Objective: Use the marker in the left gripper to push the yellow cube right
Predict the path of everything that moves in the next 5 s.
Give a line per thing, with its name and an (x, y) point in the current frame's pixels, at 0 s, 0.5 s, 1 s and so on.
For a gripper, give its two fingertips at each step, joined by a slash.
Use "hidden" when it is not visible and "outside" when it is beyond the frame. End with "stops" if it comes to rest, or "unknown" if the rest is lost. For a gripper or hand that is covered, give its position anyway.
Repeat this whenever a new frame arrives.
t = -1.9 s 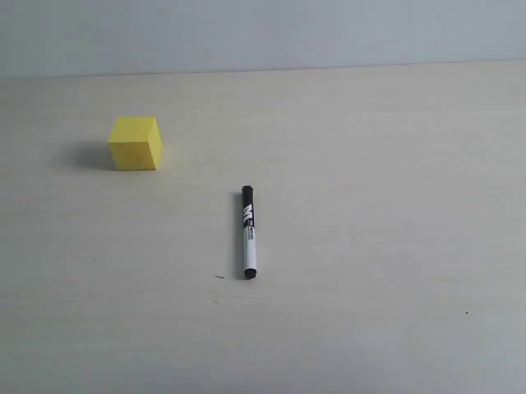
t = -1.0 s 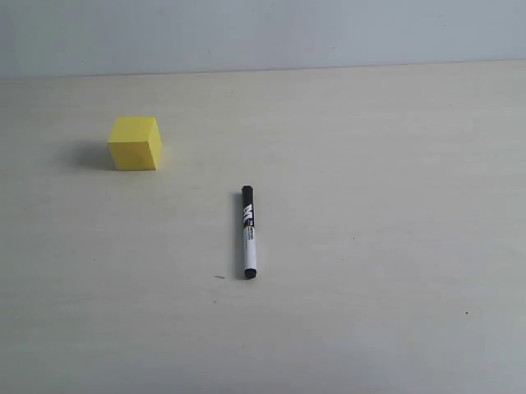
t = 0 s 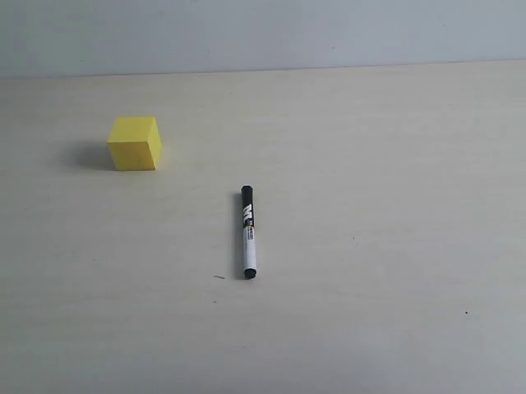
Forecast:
black and white marker: (249, 231) (249, 231) (249, 231) (249, 231) (249, 231) (249, 231) (248, 231) (233, 213) (166, 128) (85, 74) (27, 87)
robot's left gripper: outside (15, 170)/(47, 163) (180, 182)/(224, 169) (220, 204)/(266, 209) (225, 227)/(275, 234) (228, 229)/(268, 235) (227, 233)/(267, 238) (236, 231)/(251, 235) (180, 111)/(190, 123) (80, 82)/(81, 96) (16, 85)/(15, 97)

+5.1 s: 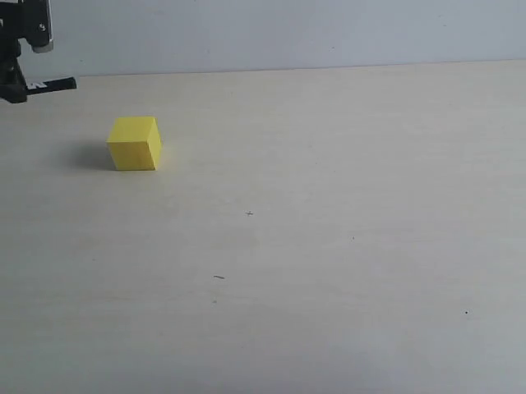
yellow cube: (135, 144) (135, 144) (138, 144) (154, 144) (177, 145) (189, 145) (195, 144) (209, 141) (227, 138) (231, 138) (235, 138)
black and white marker: (17, 90) (39, 117) (54, 138) (71, 139) (90, 142) (116, 151) (116, 151) (128, 137) (147, 132) (133, 135) (145, 134)
robot's left gripper: (17, 90)/(17, 102) (45, 116)/(41, 127) (42, 141)/(37, 151) (101, 138)/(96, 147) (85, 140)/(81, 150) (108, 154)/(104, 164) (136, 147)/(133, 157) (126, 139)/(125, 149) (161, 132)/(160, 143) (131, 137)/(129, 147) (130, 142)/(128, 152)

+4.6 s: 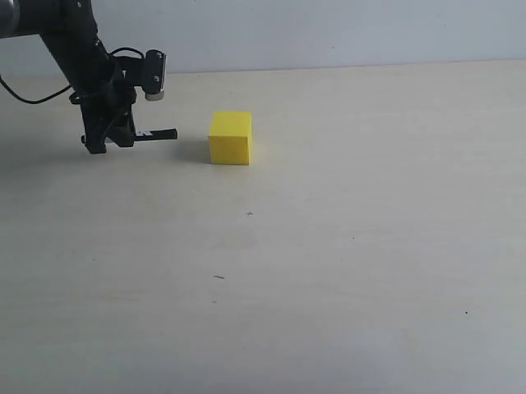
yellow cube: (231, 138) (236, 138) (242, 138) (244, 138) (244, 138) (262, 137) (280, 136) (288, 136) (299, 135) (308, 134) (310, 134)
black and white marker: (129, 136) (149, 134) (169, 131) (163, 142) (154, 148) (186, 140) (205, 138) (210, 136) (217, 132) (214, 129) (218, 131)
robot's left gripper: (130, 138)/(128, 148) (131, 140)/(129, 150) (164, 136)/(161, 147) (152, 149)/(149, 158) (153, 149)/(151, 159) (173, 144)/(170, 154) (204, 143)/(203, 152) (219, 135)/(218, 146) (226, 124)/(227, 134) (219, 124)/(219, 134) (218, 132)/(217, 142)

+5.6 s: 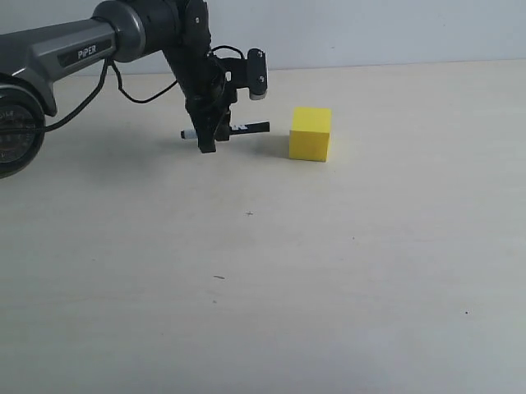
yellow cube: (310, 134) (326, 135) (326, 135) (335, 136) (337, 137) (341, 137) (341, 137) (343, 137) (345, 138) (347, 138) (351, 138)
black and white marker: (225, 130) (260, 131) (246, 133) (266, 131) (270, 133) (259, 126) (256, 125) (264, 130) (274, 131) (277, 133) (279, 135)
robot's left gripper: (226, 131)/(226, 141) (258, 129)/(256, 140) (247, 132)/(246, 143) (256, 128)/(256, 139) (274, 132)/(272, 143) (260, 133)/(259, 144) (257, 128)/(257, 140) (259, 118)/(257, 131) (277, 120)/(276, 133) (282, 127)/(283, 140) (279, 131)/(280, 144)

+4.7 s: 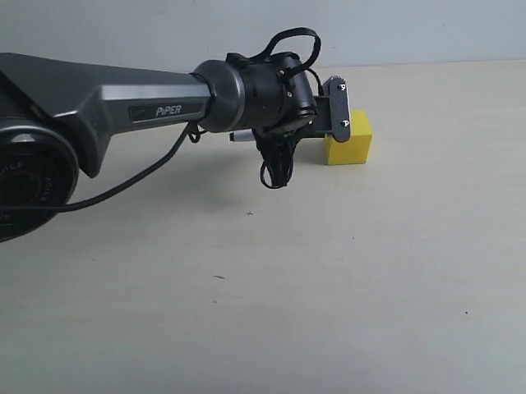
yellow cube: (348, 138) (353, 138) (359, 137) (363, 137) (363, 137) (363, 137) (364, 137) (377, 137) stops
black and white marker: (278, 134) (280, 136) (282, 137) (284, 139) (287, 140) (292, 137) (295, 141) (313, 148) (297, 144) (257, 125) (228, 130)
robot's left gripper: (278, 129)/(279, 142) (294, 122)/(295, 135) (281, 130)/(282, 143) (283, 133)/(283, 146) (288, 136)/(288, 149) (294, 125)/(295, 137) (290, 135)/(290, 148) (311, 142)/(312, 155) (293, 139)/(296, 151) (253, 128)/(261, 139) (201, 141)/(214, 148)

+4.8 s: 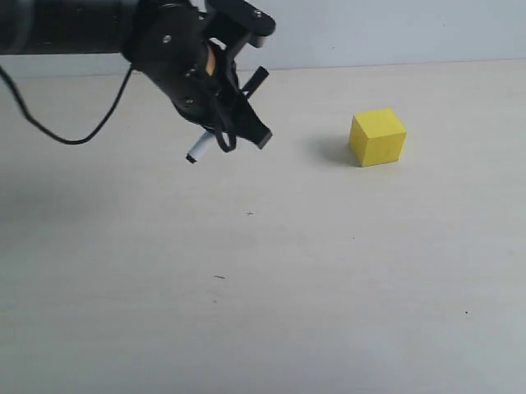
black and white marker: (228, 115) (229, 146) (232, 175) (237, 196) (243, 217) (242, 225) (240, 229) (237, 232) stops
robot's left gripper: (221, 119)/(233, 128) (220, 160)/(234, 166) (221, 171)/(237, 172) (231, 210)/(246, 207) (239, 229)/(254, 228) (243, 223)/(258, 221) (233, 237)/(248, 236) (231, 242)/(246, 241) (230, 240)/(252, 238) (231, 239)/(253, 237) (232, 197)/(250, 195)

